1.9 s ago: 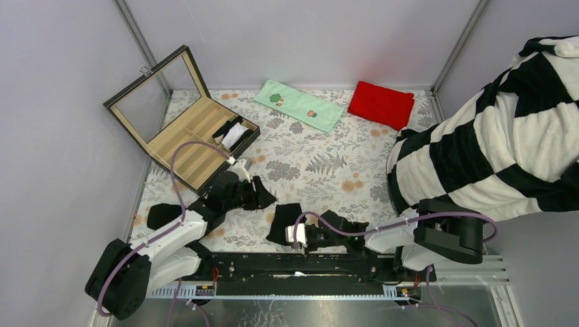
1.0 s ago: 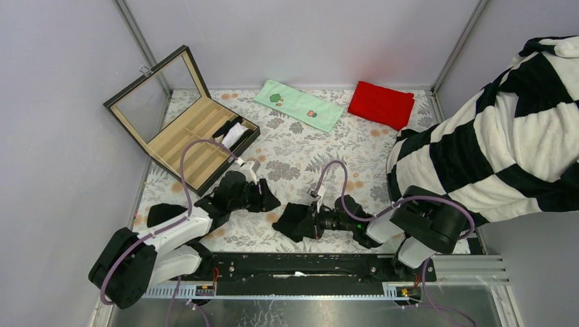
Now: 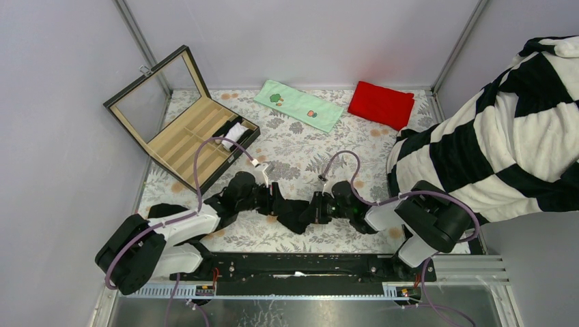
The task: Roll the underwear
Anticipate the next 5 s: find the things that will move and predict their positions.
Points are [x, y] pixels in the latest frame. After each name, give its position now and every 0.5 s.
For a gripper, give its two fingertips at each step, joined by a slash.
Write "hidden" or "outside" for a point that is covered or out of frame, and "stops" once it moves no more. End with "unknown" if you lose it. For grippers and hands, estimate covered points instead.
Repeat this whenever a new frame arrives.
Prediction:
robot's right gripper: [299, 219]/[300, 219] [301, 217]/[301, 217] [299, 214]/[307, 214] [309, 211]/[321, 211] [302, 212]/[315, 215] [309, 213]/[312, 213] [311, 212]/[321, 213] [310, 208]/[318, 194] [307, 236]/[302, 217] [309, 228]/[303, 213] [305, 216]/[305, 216]

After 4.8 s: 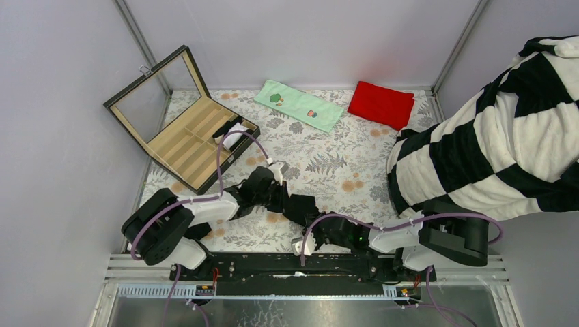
black underwear: [299, 210] [300, 204] [297, 201] [293, 200] [290, 201] [289, 201] [287, 197] [277, 194] [271, 200] [273, 211] [275, 200]
robot's left gripper: [293, 207]/[294, 207] [271, 189]/[288, 186] [272, 205]/[289, 197] [280, 207]/[294, 197] [287, 208]/[297, 200] [293, 206]/[295, 204] [289, 197]/[292, 196] [281, 182]/[283, 186] [273, 203]/[273, 209] [274, 216]/[273, 222] [277, 200]/[277, 206]
robot's right gripper: [306, 218]/[305, 216] [303, 214]/[303, 214] [299, 212]/[299, 212] [295, 212]/[295, 212] [294, 213]/[294, 213] [292, 215]/[294, 212] [293, 219]/[304, 203] [293, 223]/[304, 199] [295, 220]/[303, 187] [286, 225]/[289, 190] [284, 224]/[287, 193]

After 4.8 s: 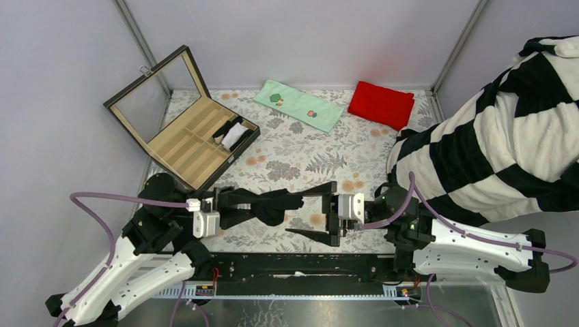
black underwear: [275, 206] [276, 187] [276, 181] [274, 179] [339, 144] [340, 166] [337, 176] [337, 181] [339, 182] [343, 177] [308, 163]
compartment box with glass lid: [182, 123] [182, 123] [182, 123] [182, 123] [182, 123] [182, 123] [186, 125] [194, 128] [216, 138] [235, 144] [236, 145]
robot's left gripper: [276, 206]/[276, 211] [277, 185]/[278, 191] [276, 176]/[278, 182] [274, 156]/[285, 190] [250, 134]/[273, 141] [220, 146]/[243, 149] [212, 158]/[234, 162] [232, 169]/[252, 170] [287, 165]/[307, 166] [286, 124]/[308, 126] [225, 120]/[250, 118]
robot's right gripper: [285, 228]/[286, 196] [277, 208]/[283, 181] [279, 184]/[282, 178] [281, 178]/[281, 178] [344, 143]/[344, 143] [343, 169]/[343, 169] [342, 174]/[342, 174] [341, 179]/[341, 179] [348, 184]/[348, 184] [349, 176]/[349, 176] [299, 144]/[299, 144]

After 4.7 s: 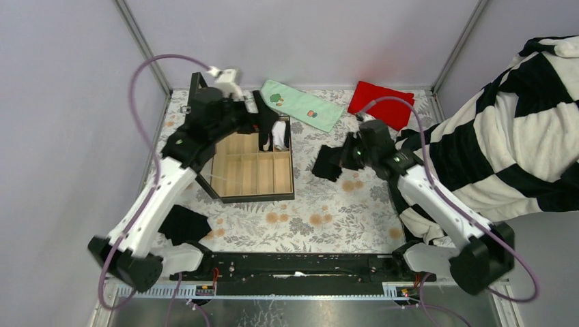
black underwear: [327, 163] [291, 164] [255, 165] [255, 169] [254, 173] [252, 174] [252, 175] [252, 175] [252, 174] [250, 174] [244, 174]
robot's left gripper: [254, 114]/[277, 114] [210, 123]/[237, 120] [206, 130]/[233, 126] [208, 133]/[235, 130] [210, 133]/[237, 131] [211, 135]/[237, 132] [211, 135]/[238, 133] [211, 136]/[238, 133] stops
robot's right gripper: [332, 161]/[332, 161] [275, 138]/[275, 138] [256, 159]/[256, 159] [257, 165]/[257, 165] [255, 169]/[255, 169] [252, 171]/[252, 171] [247, 171]/[254, 172] [244, 168]/[257, 169] [278, 162]/[291, 162] [316, 184]/[327, 185] [295, 192]/[305, 193]

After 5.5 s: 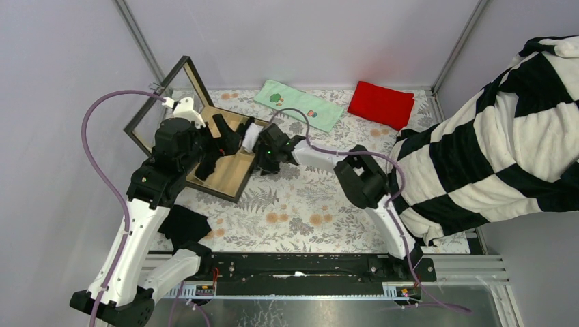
black underwear: [207, 164] [195, 158] [190, 155] stops
black underwear: [178, 223] [178, 223] [178, 223] [180, 223] [180, 193] [247, 173] [294, 192] [289, 207] [289, 207] [289, 204] [298, 194]
compartment box with glass lid: [199, 132] [187, 127] [183, 125] stops
robot's left gripper: [212, 140]/[238, 135] [197, 155]/[223, 144] [188, 207]/[206, 186] [177, 226]/[185, 205] [174, 199]/[174, 199] [234, 158]/[234, 158] [262, 182]/[280, 174] [277, 187]/[298, 190] [293, 190]/[309, 203] [299, 190]/[301, 192] [307, 172]/[307, 172]
robot's right gripper: [251, 173]/[260, 174] [252, 169]/[261, 170] [286, 181]/[295, 181] [299, 190]/[308, 190] [303, 189]/[313, 189] [352, 169]/[367, 173] [361, 178]/[379, 183] [341, 194]/[359, 196] [349, 201]/[364, 207] [347, 203]/[361, 209] [339, 199]/[351, 206]

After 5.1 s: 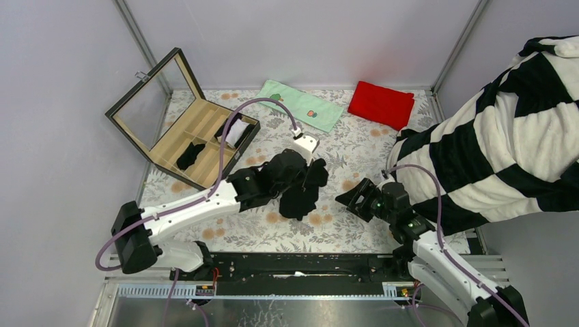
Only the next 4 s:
black underwear: [302, 191] [300, 190] [300, 188] [300, 187] [302, 189] [316, 183] [370, 192] [335, 207] [326, 211]
robot's left gripper: [307, 171]/[307, 171] [310, 172]/[310, 172] [309, 170]/[309, 170] [308, 169]/[308, 169] [309, 170]/[309, 170] [311, 173]/[311, 173] [311, 158]/[327, 161] [244, 155]/[264, 153] [253, 186]/[272, 183]
robot's right gripper: [336, 198]/[346, 207] [326, 188]/[334, 191] [325, 184]/[331, 185] [324, 182]/[327, 182] [322, 179]/[323, 179] [344, 168]/[344, 168] [359, 165]/[359, 165] [287, 202]/[296, 200] [326, 200]/[341, 193]

